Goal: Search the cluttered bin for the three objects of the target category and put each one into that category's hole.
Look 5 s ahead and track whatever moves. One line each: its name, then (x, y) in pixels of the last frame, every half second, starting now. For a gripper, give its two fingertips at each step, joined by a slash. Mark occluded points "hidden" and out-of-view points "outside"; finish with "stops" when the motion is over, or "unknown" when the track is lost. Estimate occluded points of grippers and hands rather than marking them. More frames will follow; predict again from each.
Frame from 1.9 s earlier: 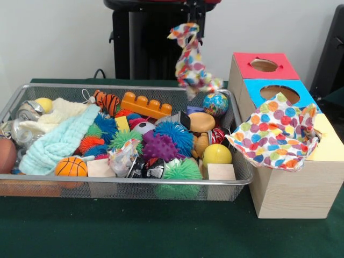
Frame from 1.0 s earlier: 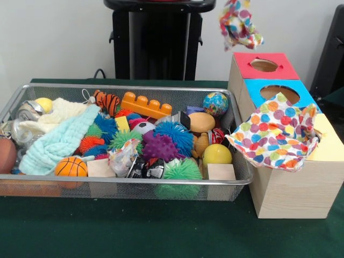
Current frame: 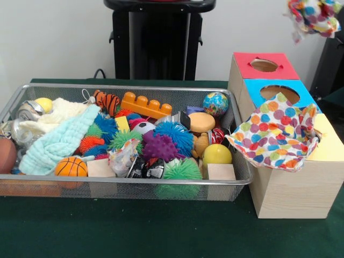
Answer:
crumpled polka-dot paper: (314, 4) (311, 37) (296, 68) (290, 78) (288, 82) (308, 73) (326, 63) (331, 49) (327, 70) (303, 94) (278, 103)
gripper: outside outside (308, 38)/(308, 38) (301, 49)/(301, 49) (299, 56)/(299, 56) (320, 44)/(320, 44) outside outside (340, 26)/(340, 26) (313, 58)/(313, 58) (288, 72)/(288, 72)

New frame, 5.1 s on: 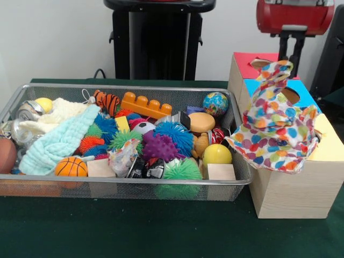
crumpled polka-dot paper: (273, 104) (267, 112) (267, 110) (270, 107) (280, 106) (284, 109) (280, 112) (276, 113) (277, 113) (281, 113) (284, 114)
gripper: (285, 74)/(285, 74) (271, 96)/(271, 96) (269, 104)/(269, 104) (283, 102)/(283, 102) (301, 100)/(301, 100) (314, 100)/(314, 100) (299, 108)/(299, 108) (288, 118)/(288, 118) (289, 120)/(289, 120) (295, 120)/(295, 120) (298, 121)/(298, 121)

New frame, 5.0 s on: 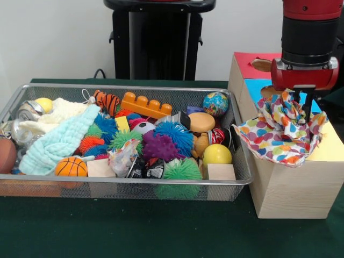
crumpled polka-dot paper: (284, 114) (285, 115) (288, 116) (290, 116) (290, 117) (288, 132) (289, 133) (288, 133) (289, 132) (286, 132) (285, 131)
gripper: (298, 121)/(298, 121) (299, 121)/(299, 121) (303, 124)/(303, 124) (305, 125)/(305, 125) (304, 125)/(304, 125) (298, 151)/(298, 151) (298, 154)/(298, 154) (297, 153)/(297, 153) (298, 152)/(297, 152) (305, 153)/(288, 153) (300, 153)/(290, 153)

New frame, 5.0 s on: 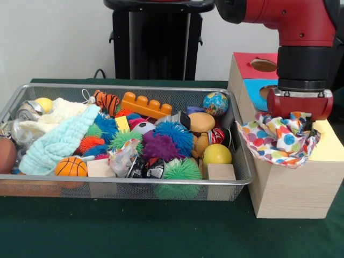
crumpled polka-dot paper: (285, 131) (283, 129) (283, 126) (287, 121) (291, 119) (300, 114) (319, 105) (322, 108) stops
gripper: (300, 153)/(291, 153) (293, 154)/(293, 154) (292, 145)/(292, 145) (305, 114)/(305, 114) (316, 103)/(316, 103) (326, 89)/(326, 89) (343, 62)/(341, 62) outside/(329, 62) outside/(324, 63) (338, 69)/(322, 69) (328, 73)/(328, 73)

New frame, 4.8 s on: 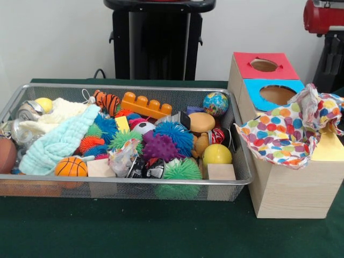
gripper: (328, 70)/(328, 70) (327, 78)/(327, 78) (317, 98)/(317, 98) (310, 104)/(310, 104) (312, 103)/(312, 103) (335, 71)/(335, 71) outside outside (340, 77)/(340, 77) (336, 87)/(336, 87) (322, 107)/(322, 107)

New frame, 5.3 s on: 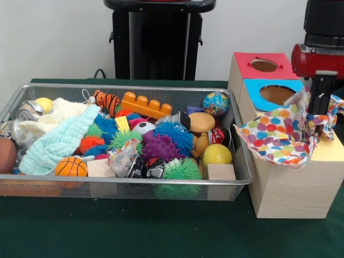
crumpled polka-dot paper: (319, 112) (319, 112) (322, 118) (324, 122) (322, 123) (309, 116) (292, 115) (293, 119) (295, 120) (297, 122) (299, 123)
polka-dot paper sheet: (277, 136) (277, 136) (279, 136) (281, 135) (280, 135) (277, 140) (278, 142) (282, 145) (288, 147) (291, 149) (295, 150)
gripper: (316, 112)/(316, 112) (313, 113)/(313, 113) (315, 127)/(315, 127) (317, 130)/(317, 130) (316, 130)/(316, 130) (297, 126)/(297, 126) (269, 126)/(269, 126) (271, 132)/(271, 132) (274, 135)/(274, 135) (277, 136)/(277, 136) (281, 138)/(281, 138)

